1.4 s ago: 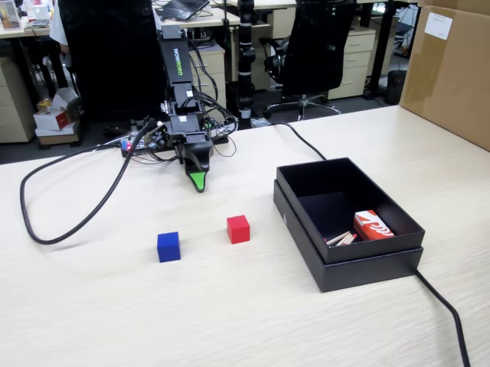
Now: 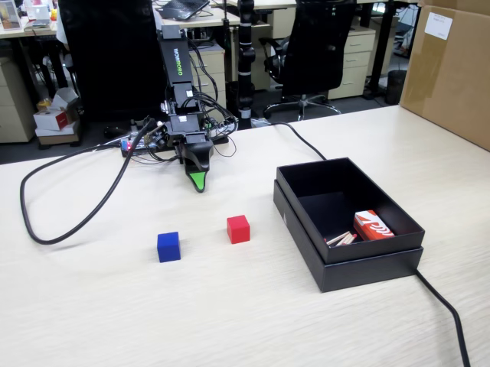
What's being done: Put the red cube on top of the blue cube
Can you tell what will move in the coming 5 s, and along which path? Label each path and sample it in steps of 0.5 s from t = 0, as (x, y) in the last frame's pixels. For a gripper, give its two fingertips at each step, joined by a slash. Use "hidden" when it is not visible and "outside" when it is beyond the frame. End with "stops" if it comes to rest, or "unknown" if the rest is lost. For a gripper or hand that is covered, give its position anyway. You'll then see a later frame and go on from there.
red cube: (238, 229) (238, 229) (238, 229) (238, 229) (238, 229) (238, 229) (238, 229) (238, 229) (233, 227) (207, 221) (181, 215)
black robot gripper: (201, 191)/(200, 189) (201, 190)/(203, 184) (201, 188)/(206, 180) (209, 193)/(215, 189) (222, 204)/(228, 206) (235, 214)/(241, 223) (236, 226)/(241, 241) (235, 229)/(239, 246) (231, 230)/(233, 243) (205, 224)/(205, 237) (179, 218)/(177, 231)

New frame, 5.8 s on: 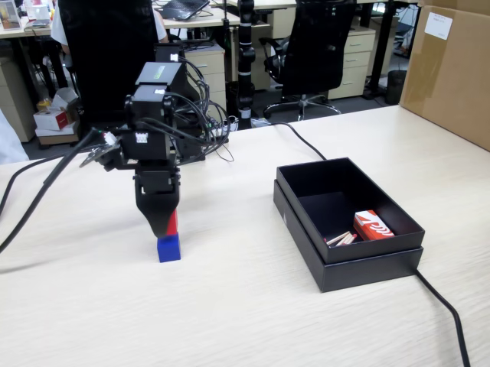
black robot gripper: (164, 225)/(161, 237) (158, 228)/(155, 241) (162, 230)/(158, 242) (162, 231)/(159, 243) (163, 232)/(159, 244) (164, 233)/(160, 245) (178, 215)/(178, 224) (192, 197)/(196, 202) (201, 181)/(208, 182) (197, 187)/(201, 177) (197, 191)/(197, 187)

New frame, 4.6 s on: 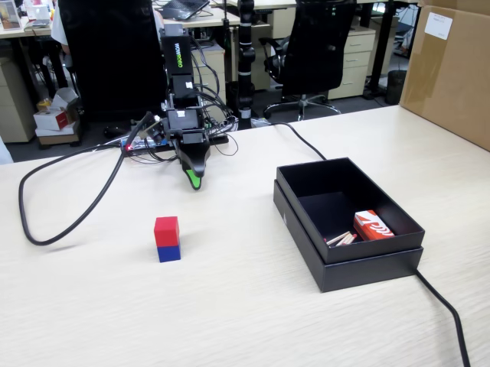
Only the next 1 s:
black robot gripper: (197, 189)/(200, 177) (198, 192)/(197, 190) (198, 192)/(197, 190)

